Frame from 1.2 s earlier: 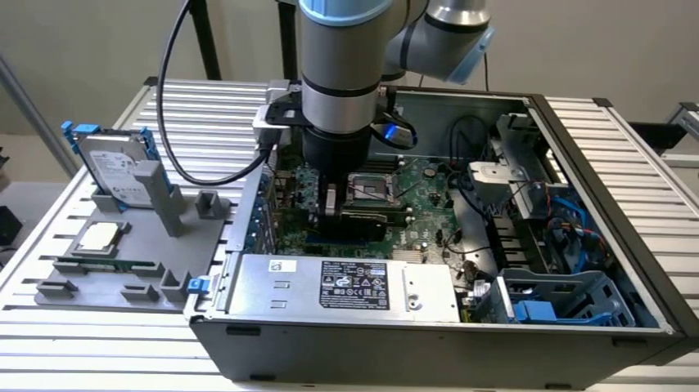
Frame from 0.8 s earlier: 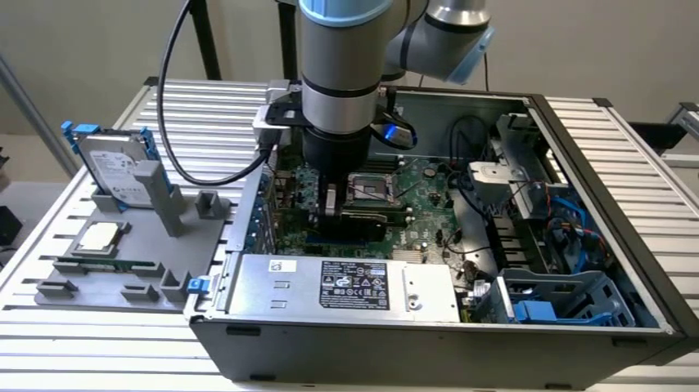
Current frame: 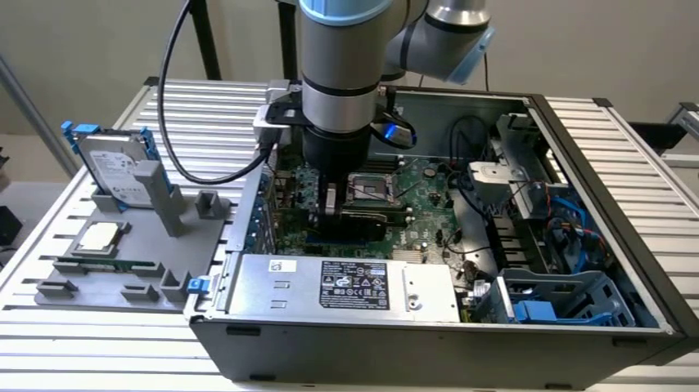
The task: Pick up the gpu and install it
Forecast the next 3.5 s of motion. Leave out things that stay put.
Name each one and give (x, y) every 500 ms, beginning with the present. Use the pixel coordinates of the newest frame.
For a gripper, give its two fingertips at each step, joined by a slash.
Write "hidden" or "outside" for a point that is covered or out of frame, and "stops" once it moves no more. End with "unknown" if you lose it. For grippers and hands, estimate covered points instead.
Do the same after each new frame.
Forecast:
black robot gripper: (330, 229)/(331, 221) (330, 230)/(331, 222) (330, 230)/(331, 223) (330, 231)/(331, 223) (330, 232)/(331, 222) (330, 226)/(332, 214) (330, 218)/(332, 206) (330, 209)/(332, 197)

